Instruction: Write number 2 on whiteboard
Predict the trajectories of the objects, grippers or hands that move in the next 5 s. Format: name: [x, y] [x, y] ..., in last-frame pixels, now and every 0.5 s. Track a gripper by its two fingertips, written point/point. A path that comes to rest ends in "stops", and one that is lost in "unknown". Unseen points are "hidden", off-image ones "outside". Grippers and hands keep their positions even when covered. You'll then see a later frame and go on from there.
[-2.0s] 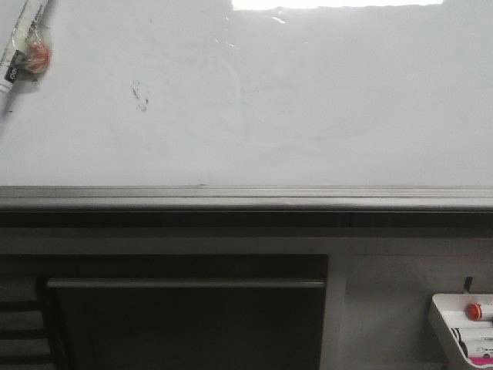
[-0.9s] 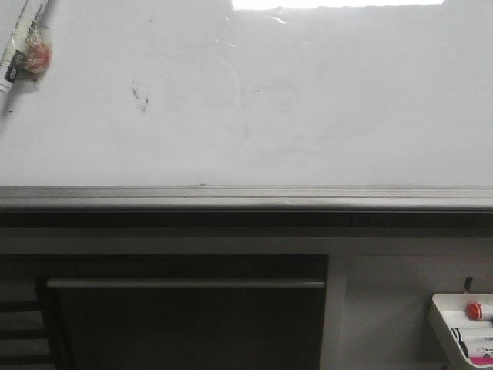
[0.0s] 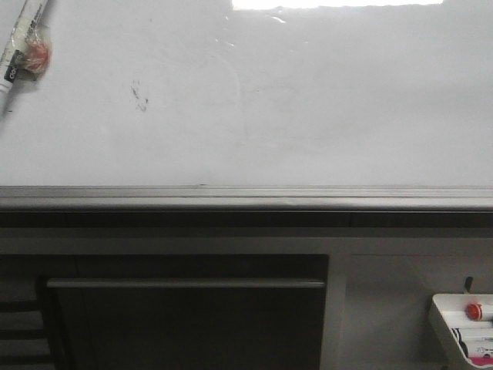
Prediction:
white marker with taped red magnet: [22, 43] [22, 43] [22, 43] [22, 43] [23, 42] [17, 37] [52, 32] [89, 29] [117, 29] [120, 28] [126, 25]
left gripper: outside outside outside [25, 60]/[6, 0] [39, 83]/[35, 18] [18, 79]/[23, 17] [40, 90]/[39, 32] [64, 102]/[57, 48] [85, 117]/[80, 55] [89, 115]/[83, 54] [96, 110]/[89, 51]
right gripper: outside outside outside outside outside outside outside [423, 32]/[431, 12] outside [213, 2]/[223, 0] outside

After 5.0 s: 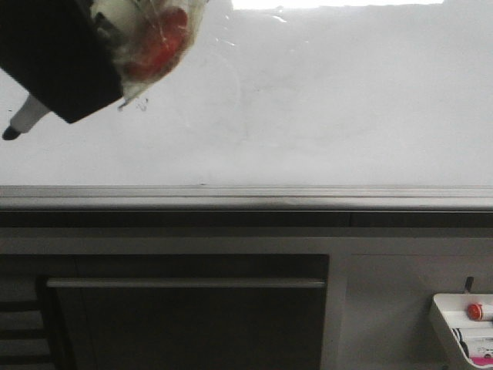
white marker with taped red magnet: [126, 25] [128, 23] [290, 10] [434, 3] [415, 4] [350, 10] [293, 21] [286, 32] [289, 27] [301, 23] [327, 32]
right gripper: outside outside outside outside outside outside [304, 4]/[326, 5] [293, 16]/[316, 17] [299, 10]/[321, 11] [312, 4]/[334, 5] [336, 14]/[359, 14]

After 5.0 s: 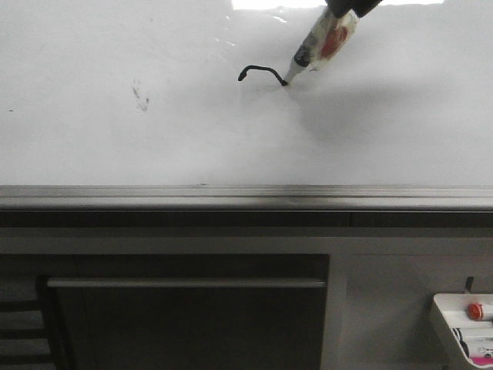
white marker with taped red magnet: [327, 32] [299, 80] [300, 96] [333, 95] [332, 5] [224, 2] [242, 5] [248, 6] [214, 27] [84, 31] [6, 36]
left gripper: outside outside outside outside outside [105, 48]/[95, 51] [242, 22]/[231, 19] [250, 37]/[238, 31] [200, 76]/[191, 60] [73, 79]/[65, 52] [6, 80]/[1, 47]
right gripper: [336, 14]/[359, 14] [304, 61]/[329, 62] [302, 78]/[327, 78] [334, 76]/[360, 76] outside outside outside outside outside outside outside

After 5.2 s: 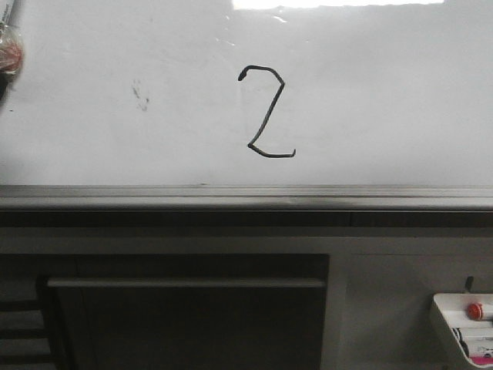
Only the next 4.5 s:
left gripper: [2, 89]/[0, 54] [10, 89]/[0, 39] outside outside outside outside outside outside outside outside

